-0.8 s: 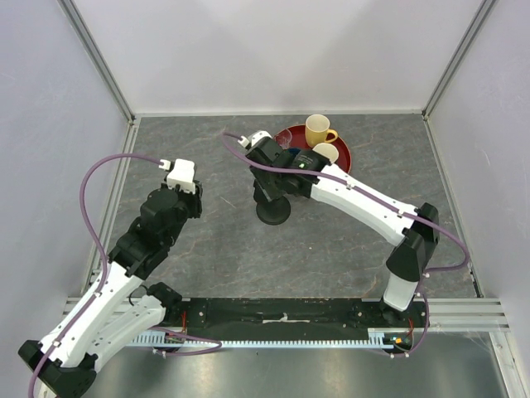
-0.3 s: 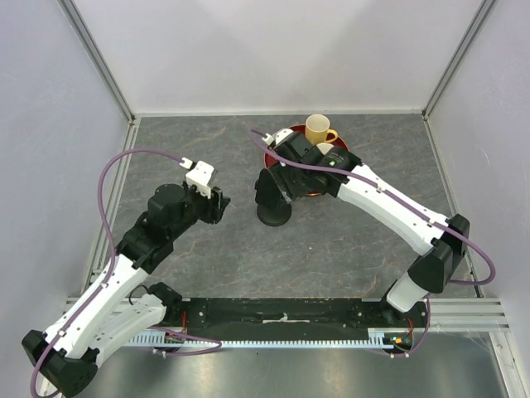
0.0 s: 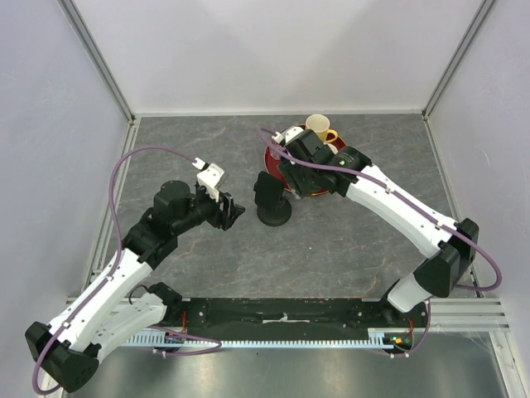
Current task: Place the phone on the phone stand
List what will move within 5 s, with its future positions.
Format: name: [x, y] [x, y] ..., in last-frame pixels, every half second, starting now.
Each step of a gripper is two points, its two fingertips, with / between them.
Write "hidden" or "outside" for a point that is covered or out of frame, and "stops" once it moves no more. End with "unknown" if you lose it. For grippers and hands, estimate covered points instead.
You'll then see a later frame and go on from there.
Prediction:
black phone stand: [272, 200] [272, 200] [272, 200] [272, 200] [270, 199] [265, 199] [254, 196] [247, 199] [258, 231] [287, 266] [290, 273]
robot's left gripper: [229, 197]/[244, 208] [251, 176]/[270, 193] [260, 172]/[282, 189] [260, 173]/[282, 188] [260, 175]/[284, 190] [261, 177]/[282, 189] [237, 173]/[260, 181] [229, 175]/[253, 179] [242, 212]/[268, 216] [260, 244]/[288, 241] [267, 250]/[295, 249]
robot's right gripper: [297, 190]/[315, 179] [310, 206]/[337, 190] [314, 209]/[341, 193] [308, 211]/[335, 195] [310, 212]/[336, 198] [309, 211]/[336, 198] [312, 207]/[341, 196] [316, 205]/[346, 196] [320, 206]/[350, 197] [323, 204]/[354, 197] [324, 205]/[354, 198]

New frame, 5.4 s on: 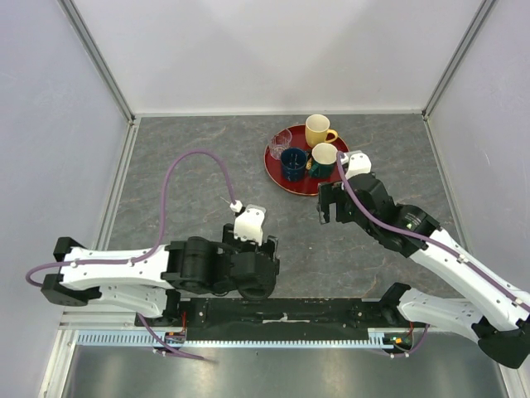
black phone stand: [257, 275] [278, 274] [271, 278] [268, 274] [267, 275] [272, 279] [273, 272] stops
robot's left gripper: [249, 251]/[274, 258] [285, 251]/[285, 252] [275, 259]/[276, 260] [271, 263]/[271, 264] [270, 265]/[270, 266] [239, 237]/[254, 246] [229, 256]/[238, 256] [256, 275]/[256, 275] [263, 279]/[263, 279] [258, 280]/[258, 280] [249, 272]/[255, 271]
robot's right gripper: [319, 205]/[349, 198] [316, 208]/[345, 200] [297, 235]/[319, 220] [292, 267]/[290, 241] [274, 275]/[271, 261] [276, 267]/[276, 266] [276, 258]/[276, 256] [276, 258]/[276, 256] [278, 257]/[278, 256] [276, 257]/[277, 255] [273, 262]/[281, 234]

